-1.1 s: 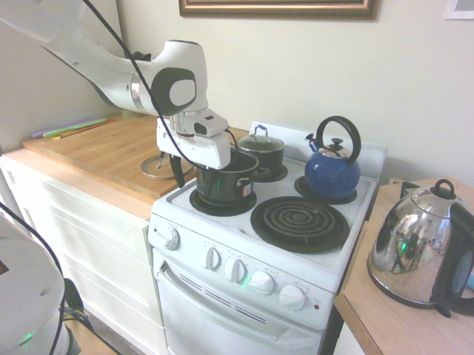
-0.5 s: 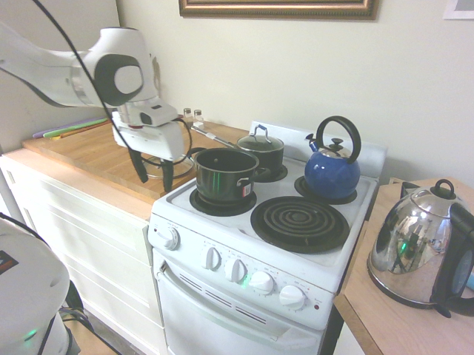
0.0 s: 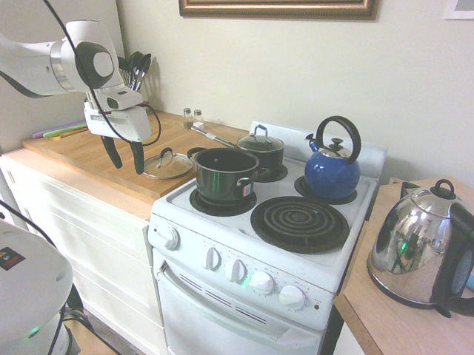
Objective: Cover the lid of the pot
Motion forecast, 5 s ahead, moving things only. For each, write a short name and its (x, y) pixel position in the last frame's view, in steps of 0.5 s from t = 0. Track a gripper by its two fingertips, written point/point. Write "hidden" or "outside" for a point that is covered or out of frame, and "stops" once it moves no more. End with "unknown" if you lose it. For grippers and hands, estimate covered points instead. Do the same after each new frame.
glass pot lid: (167, 165) (167, 165) (167, 165) (167, 165) (167, 165) (166, 163) (162, 158) (173, 133) (195, 106) (226, 125) (227, 152)
robot gripper: (119, 167)/(140, 173) (136, 160)/(156, 165) (153, 153)/(172, 158) (156, 154)/(174, 158) (158, 155)/(173, 159) (160, 154)/(169, 156) (159, 149)/(165, 150) (170, 124)/(176, 125) (191, 95)/(196, 97) (223, 114)/(228, 116) (224, 142)/(229, 143)

